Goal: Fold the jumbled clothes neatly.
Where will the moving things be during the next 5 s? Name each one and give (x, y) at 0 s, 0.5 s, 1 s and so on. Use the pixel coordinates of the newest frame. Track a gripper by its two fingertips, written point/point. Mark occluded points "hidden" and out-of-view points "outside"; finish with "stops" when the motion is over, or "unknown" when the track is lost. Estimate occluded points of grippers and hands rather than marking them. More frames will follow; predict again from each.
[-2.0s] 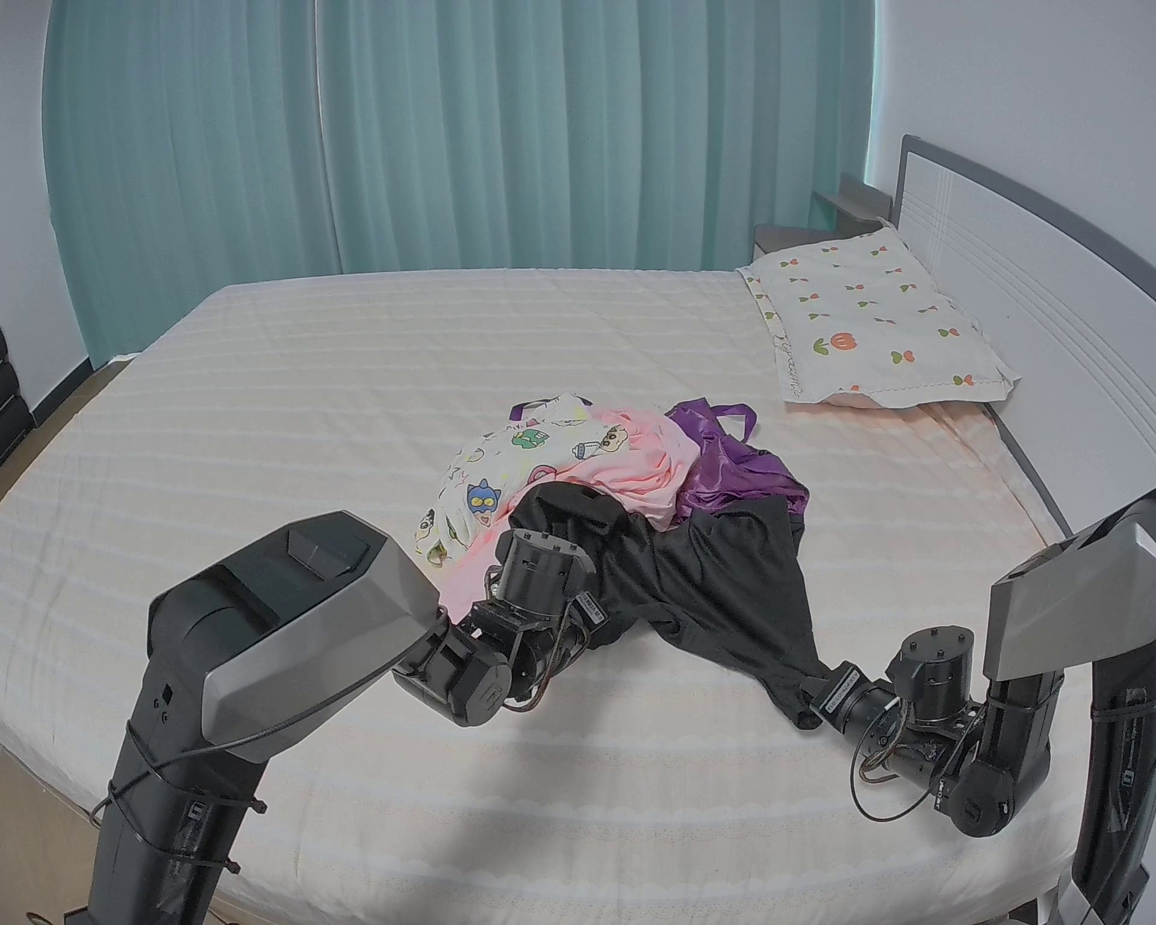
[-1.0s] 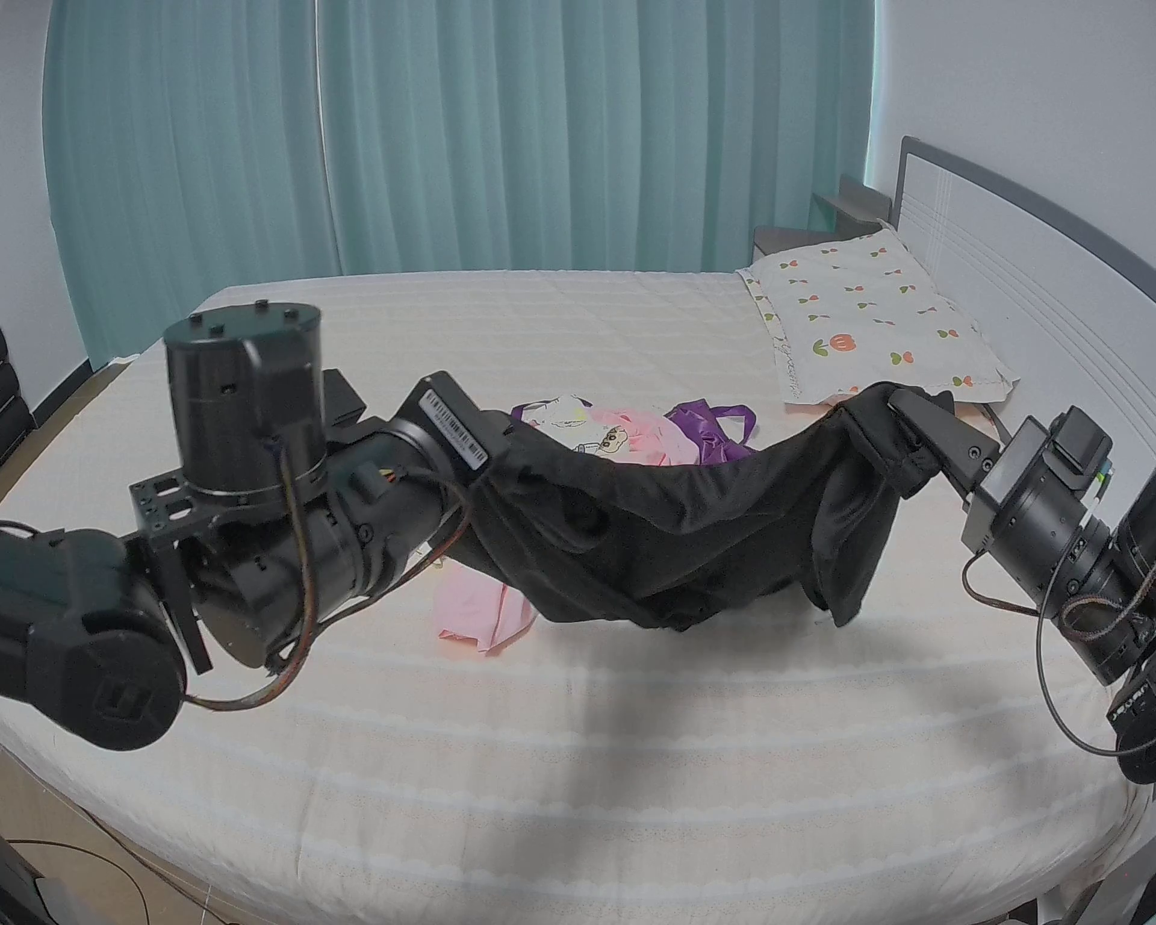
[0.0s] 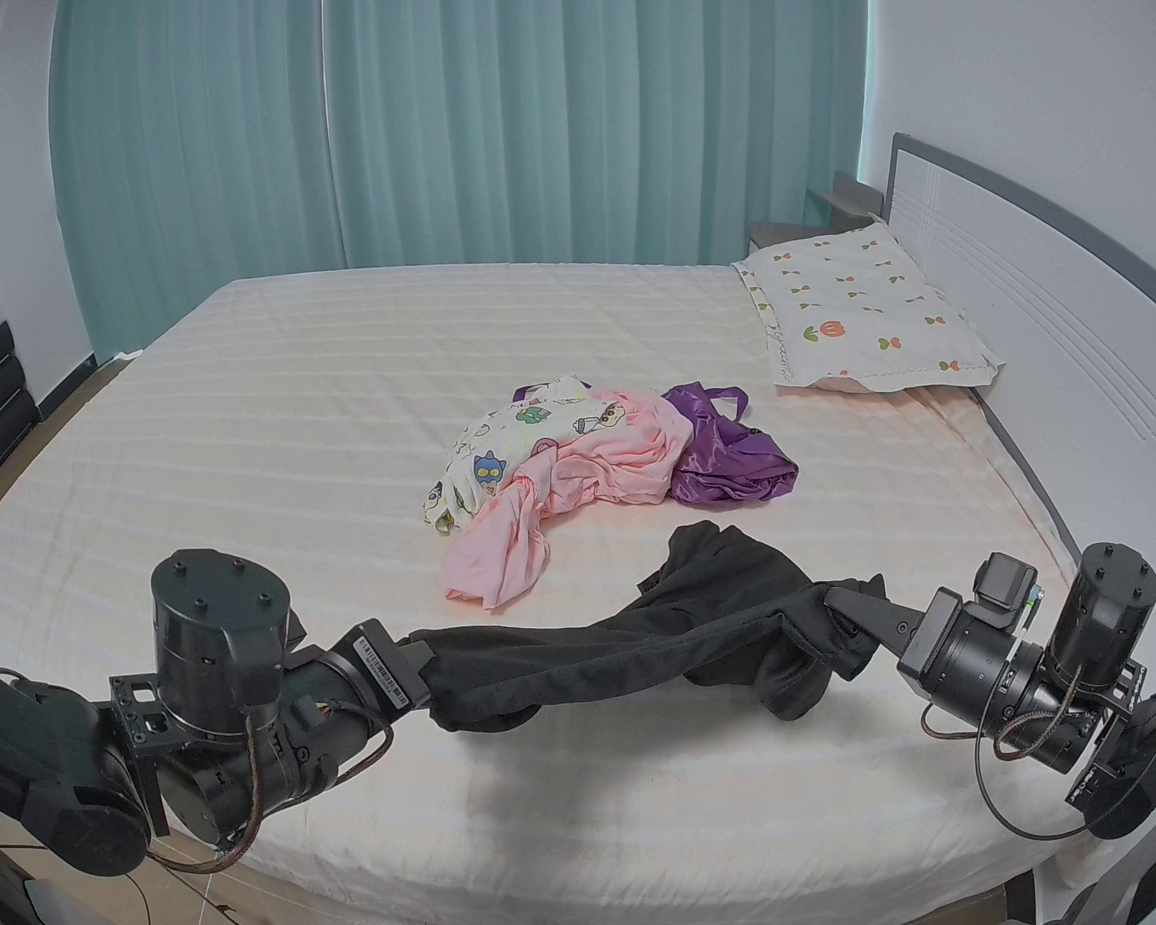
black T-shirt: (672, 632) (665, 629) (650, 643) (625, 668) (614, 666) (610, 663) (612, 671) (614, 691) (618, 675) (640, 588) (637, 557)
robot's left gripper: (422, 656)/(428, 652) (411, 675)/(416, 670) (394, 661)/(399, 657) (369, 645)/(374, 640) (351, 627)/(355, 621) (336, 622)/(340, 616) (331, 626)/(334, 620) (334, 651)/(338, 646) (332, 667)/(336, 662) (286, 502)/(289, 494) (294, 448)/(296, 440)
robot's right gripper: (836, 591)/(838, 594) (833, 606)/(836, 609) (834, 593)/(836, 596) (812, 585)/(814, 588) (808, 575)/(810, 577) (804, 573)/(807, 575) (808, 567)/(811, 569) (815, 596)/(817, 598) (858, 635)/(859, 636) (1052, 357)/(1046, 362) (960, 192)/(960, 199)

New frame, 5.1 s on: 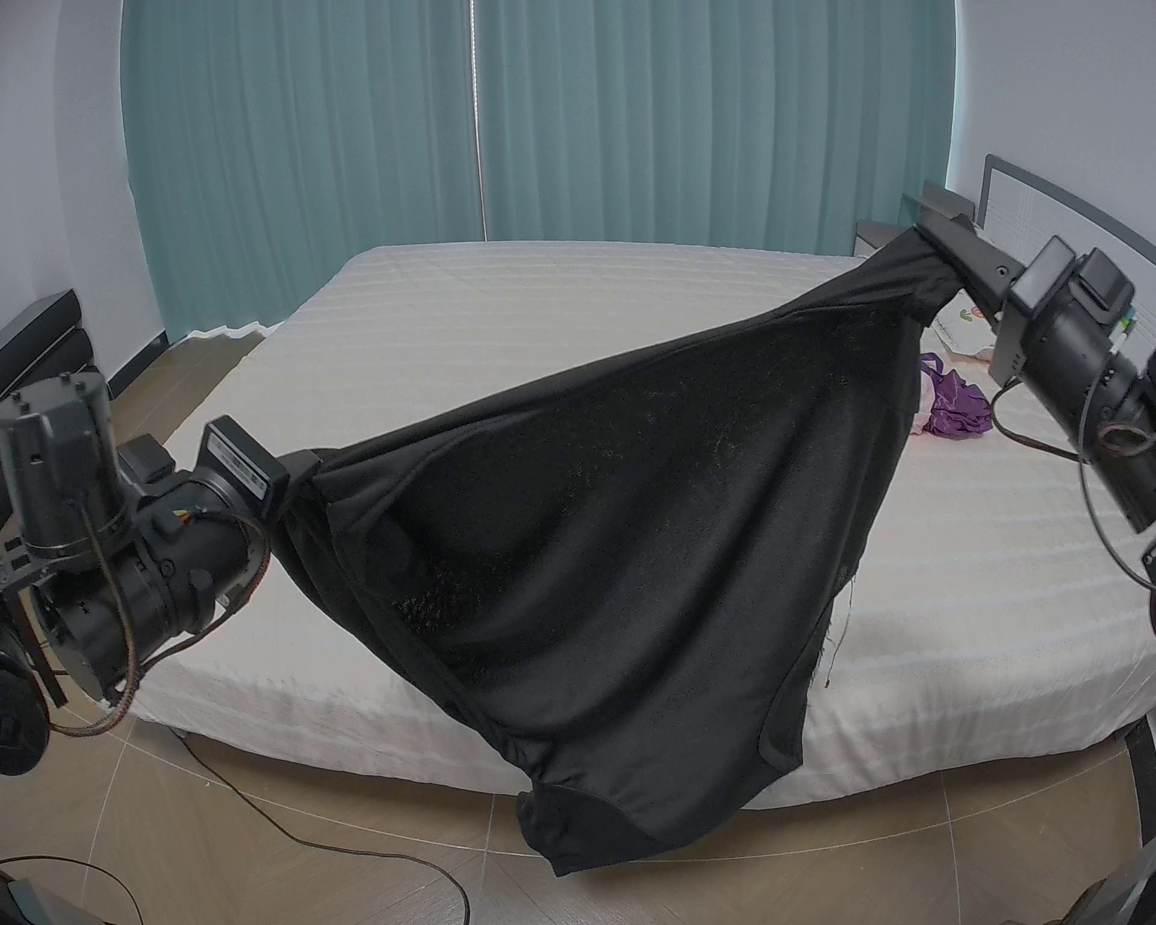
black T-shirt: (636, 551) (639, 551) (641, 582) (638, 649) (638, 714) (637, 729) stops
robot's left gripper: (309, 470)/(313, 462) (352, 512)/(356, 505) (378, 531)/(382, 525) (402, 564)/(406, 558) (382, 618)/(427, 543) (363, 630)/(413, 561) (400, 648)/(465, 589) (405, 657)/(480, 608) (419, 647)/(496, 600) (427, 656)/(509, 613) (434, 649)/(517, 601)
robot's right gripper: (929, 215)/(929, 222) (875, 179)/(877, 185) (826, 204)/(829, 209) (783, 289)/(786, 293) (723, 377)/(777, 418) (759, 471)/(818, 509) (771, 515)/(830, 552) (790, 503)/(833, 562) (798, 524)/(841, 584) (799, 541)/(841, 599) (794, 548)/(837, 605)

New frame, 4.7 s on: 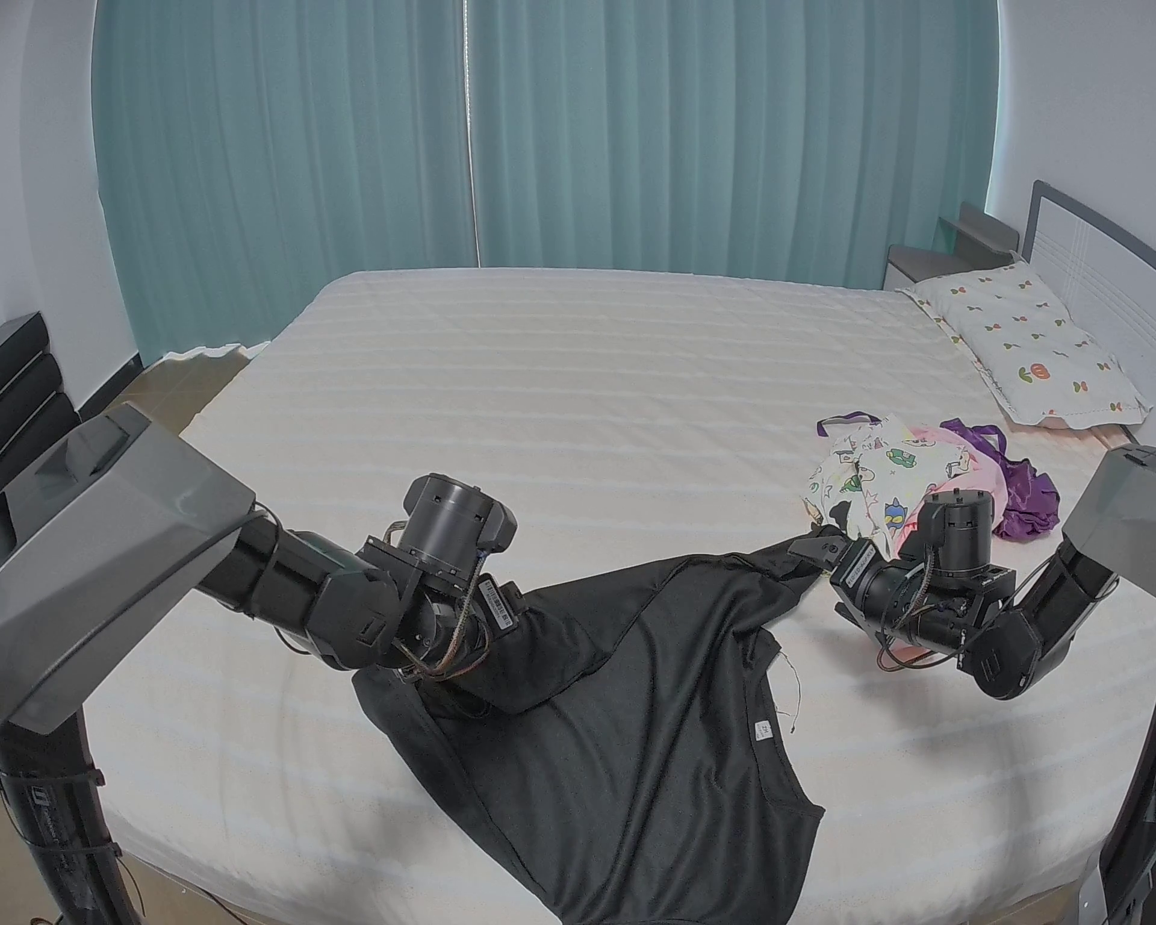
black T-shirt: (634, 737) (634, 737) (634, 737) (630, 734) (600, 710) (564, 697) (564, 701) (564, 701) (567, 688) (591, 658) (595, 661)
robot's left gripper: (430, 652)/(514, 608) (441, 660)/(523, 613) (456, 671)/(531, 625) (449, 635)/(453, 632) (359, 485)/(361, 481) (298, 481)/(301, 477) (302, 510)/(304, 507) (298, 518)/(300, 514) (299, 509)/(302, 506) (323, 510)/(325, 507) (316, 523)/(362, 465)
robot's right gripper: (797, 544)/(839, 602) (794, 549)/(836, 606) (793, 549)/(836, 606) (792, 548)/(835, 605) (792, 453)/(830, 512) (772, 463)/(810, 519) (730, 531)/(774, 578) (682, 547)/(728, 582) (739, 523)/(742, 526) (787, 428)/(790, 430) (759, 470)/(813, 507)

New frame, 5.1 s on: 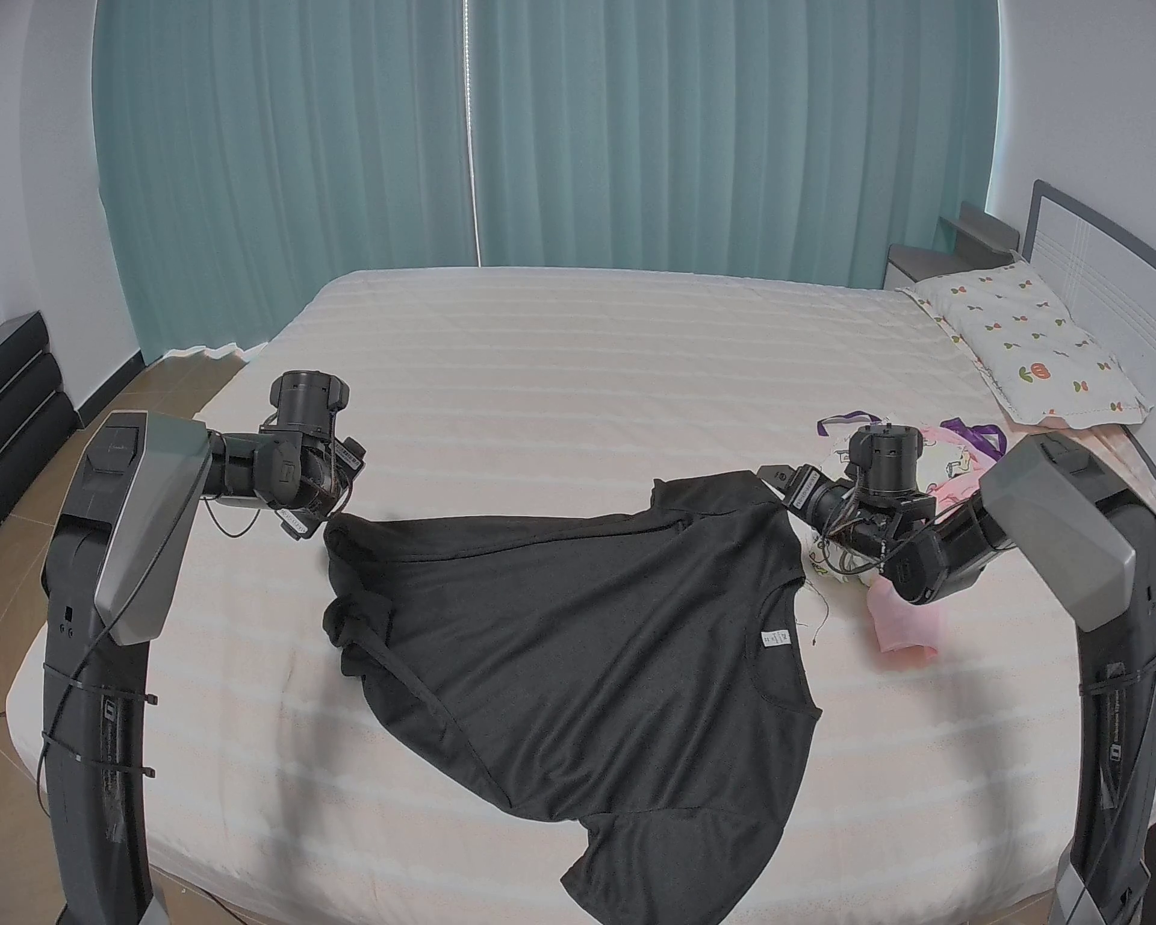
robot's left gripper: (313, 522)/(359, 464) (306, 578)/(355, 515) (306, 688)/(358, 624) (352, 655)/(374, 622) (328, 696)/(332, 693) (258, 760)/(262, 759) (256, 767)/(260, 766) (252, 808)/(256, 807) (255, 817)/(260, 816) (232, 821)/(307, 795) (249, 794)/(316, 754)
robot's right gripper: (766, 469)/(818, 508) (803, 540)/(854, 591) (820, 684)/(874, 730) (809, 708)/(864, 751) (806, 723)/(861, 764) (777, 712)/(833, 753) (782, 732)/(792, 738) (880, 713)/(883, 714) (890, 726)/(893, 727) (848, 744)/(904, 769) (798, 817)/(863, 832)

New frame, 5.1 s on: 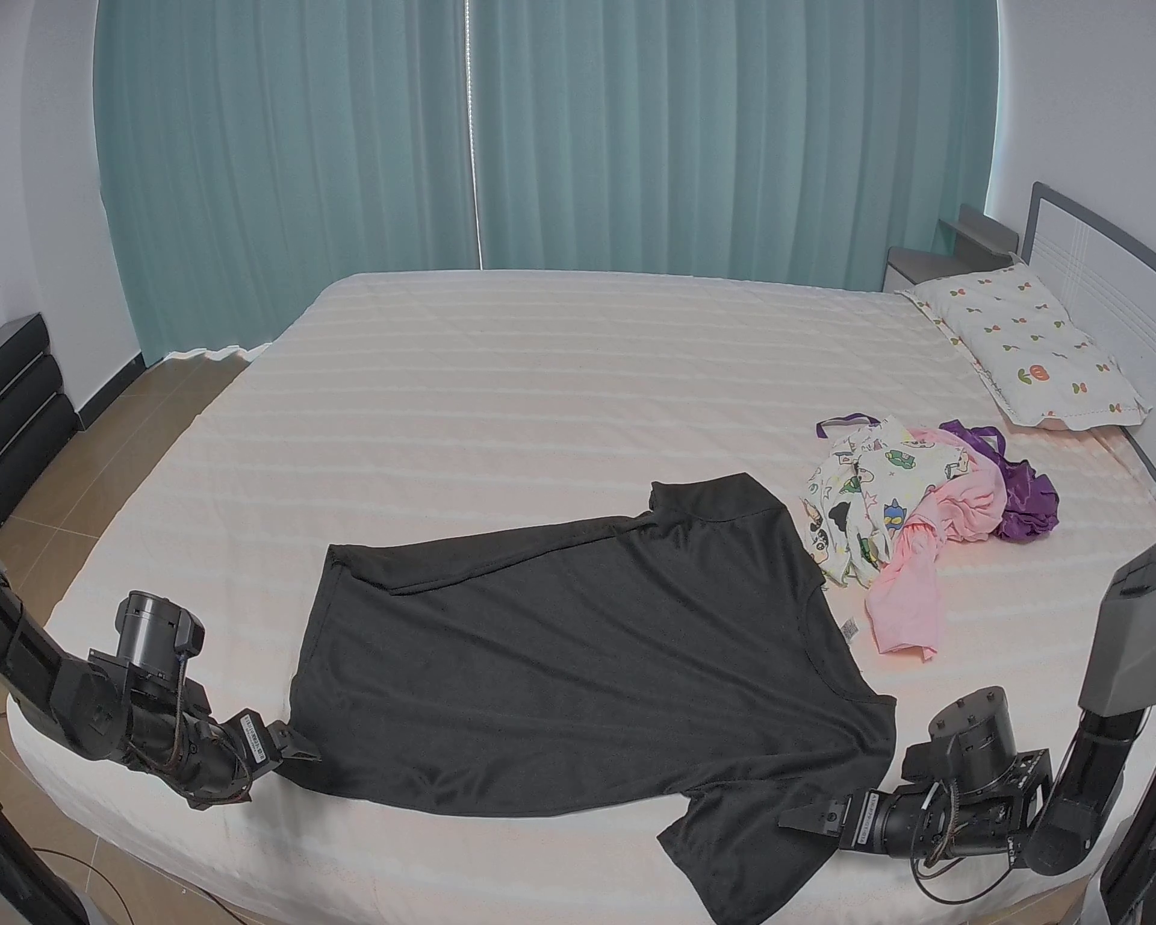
black T-shirt: (601, 674) (601, 674) (610, 681) (614, 684) (614, 688) (601, 708) stops
robot's left gripper: (250, 795)/(317, 755) (261, 800)/(326, 759) (276, 797)/(339, 752) (290, 793)/(349, 745) (302, 799)/(305, 797) (266, 824)/(270, 823) (232, 813)/(304, 787) (226, 676)/(287, 622) (332, 619)/(382, 554) (379, 619)/(426, 554) (375, 550)/(412, 482)
robot's right gripper: (787, 814)/(852, 829) (798, 849)/(807, 850) (843, 872)/(847, 872) (867, 873)/(872, 873) (870, 874)/(875, 873) (871, 882)/(876, 881) (828, 849)/(902, 846) (837, 753)/(894, 785) (835, 754)/(890, 789) stops

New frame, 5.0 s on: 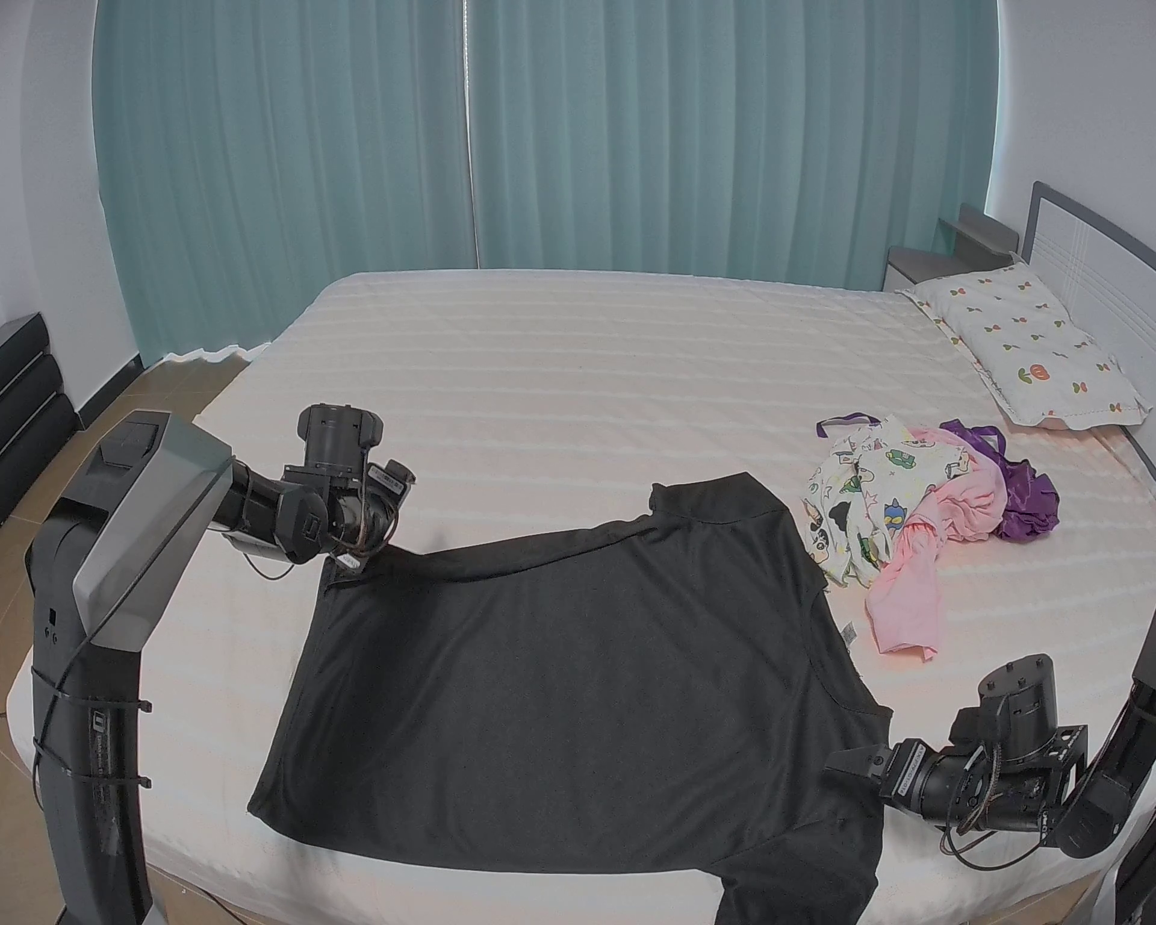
black T-shirt: (598, 705) (596, 701) (596, 701) (596, 701) (595, 699) (589, 692) (589, 694) (589, 694) (589, 659) (588, 645) (587, 641)
robot's left gripper: (375, 550)/(412, 482) (327, 495)/(354, 429) (339, 523)/(384, 469) (353, 547)/(412, 511) (349, 505)/(352, 503) (325, 501)/(328, 499) (305, 510)/(351, 462) (289, 538)/(331, 479) (270, 654)/(313, 589) (260, 762)/(300, 700) (263, 735)/(300, 670)

